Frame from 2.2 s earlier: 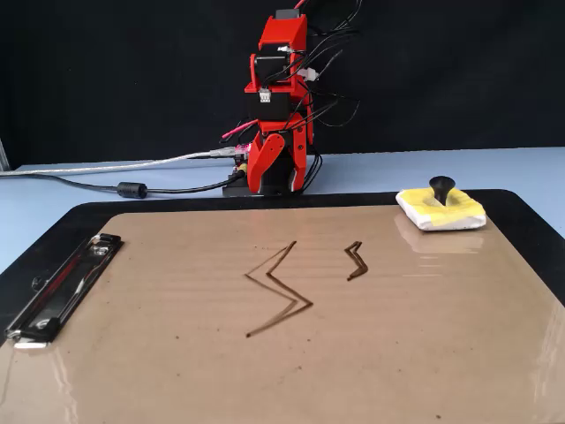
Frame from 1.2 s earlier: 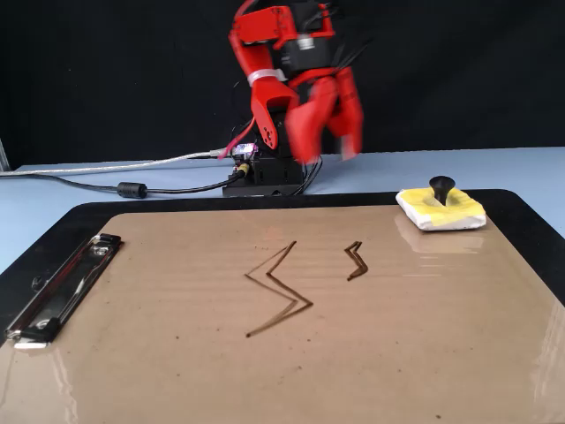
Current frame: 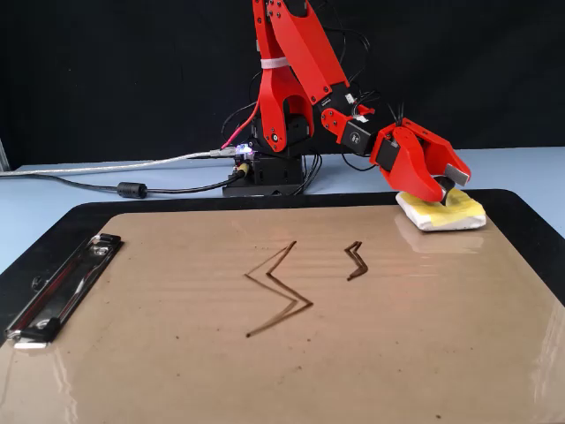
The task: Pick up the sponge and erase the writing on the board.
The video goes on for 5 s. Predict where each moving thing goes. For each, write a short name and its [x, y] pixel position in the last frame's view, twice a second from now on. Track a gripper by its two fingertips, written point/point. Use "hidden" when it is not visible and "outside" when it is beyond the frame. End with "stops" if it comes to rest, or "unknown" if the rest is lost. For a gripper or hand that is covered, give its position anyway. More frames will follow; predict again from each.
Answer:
yellow and white sponge with black knob: [441, 208] [441, 208] [441, 208] [439, 206] [420, 207] [335, 224] [327, 230] [339, 234] [336, 228] [313, 223] [318, 227]
red robot gripper: [442, 197]/[466, 180] [445, 202]/[465, 187] [448, 207]/[464, 194] [448, 205]/[461, 194] [429, 206]/[440, 198] [331, 221]/[351, 218] [325, 229]/[345, 227] [341, 234]/[359, 232] [342, 230]/[356, 228] [314, 225]/[329, 224] [318, 229]/[334, 227]

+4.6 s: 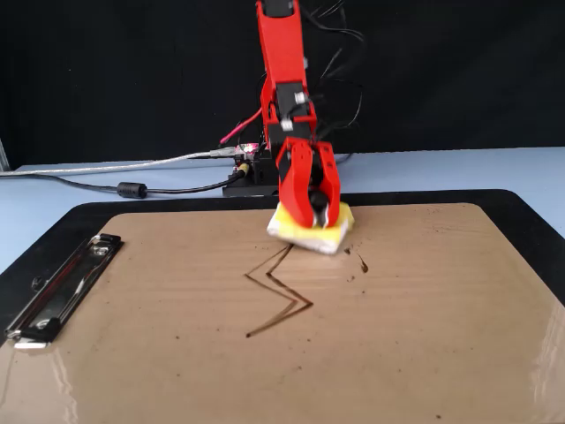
yellow and white sponge with black knob: [311, 224] [320, 228] [322, 229] [324, 229] [320, 230] [321, 229] [337, 232] [341, 244] [346, 256] [281, 237] [274, 219]
red robot gripper: [310, 226]/[326, 225] [320, 230]/[335, 228] [323, 231]/[339, 229] [326, 232]/[342, 229] [321, 232]/[337, 231] [322, 231]/[337, 230] [340, 234]/[355, 232] [343, 247]/[360, 244] [346, 260]/[365, 256] [275, 239]/[292, 241] [267, 220]/[284, 222]

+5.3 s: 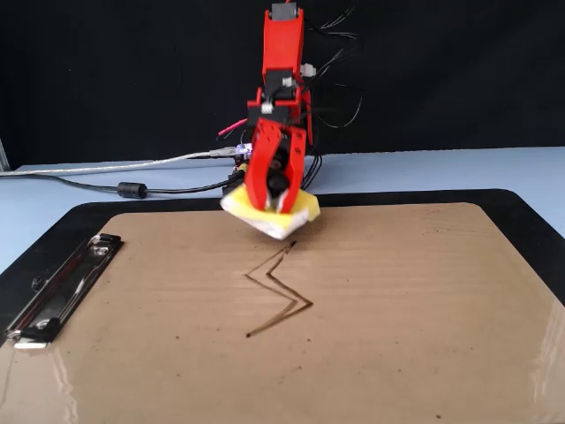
yellow and white sponge with black knob: [270, 208] [255, 240] [242, 260] [238, 255] [260, 227] [274, 220] [285, 220] [282, 224] [275, 227] [269, 231] [251, 273]
red robot gripper: [263, 208]/[280, 211] [244, 243]/[262, 246] [228, 264]/[247, 267] [225, 257]/[244, 261] [252, 229]/[269, 231] [268, 224]/[285, 226] [279, 225]/[296, 226] [275, 228]/[292, 229] [268, 231]/[284, 233] [260, 234]/[277, 237] [239, 277]/[259, 281]

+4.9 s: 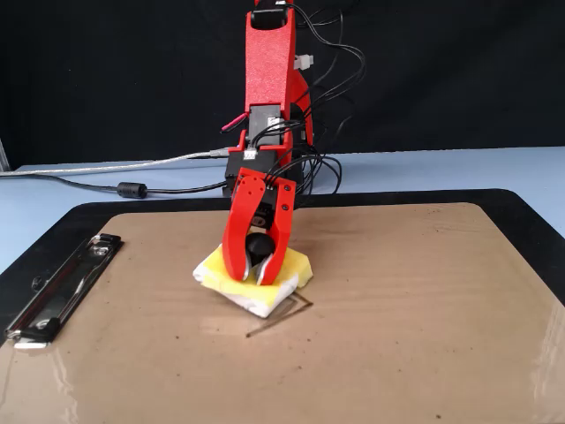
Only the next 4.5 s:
yellow and white sponge with black knob: [252, 276] [246, 264] [240, 259] [233, 284] [260, 328] [293, 325] [301, 276] [334, 247] [382, 232] [431, 217]
red robot gripper: [241, 280]/[260, 284] [233, 267]/[252, 270] [226, 261]/[245, 265] [210, 288]/[230, 291] [237, 333]/[261, 334] [275, 335]/[299, 333] [287, 282]/[307, 281] [323, 252]/[345, 247] [375, 236]/[404, 223] [427, 220]/[464, 200]

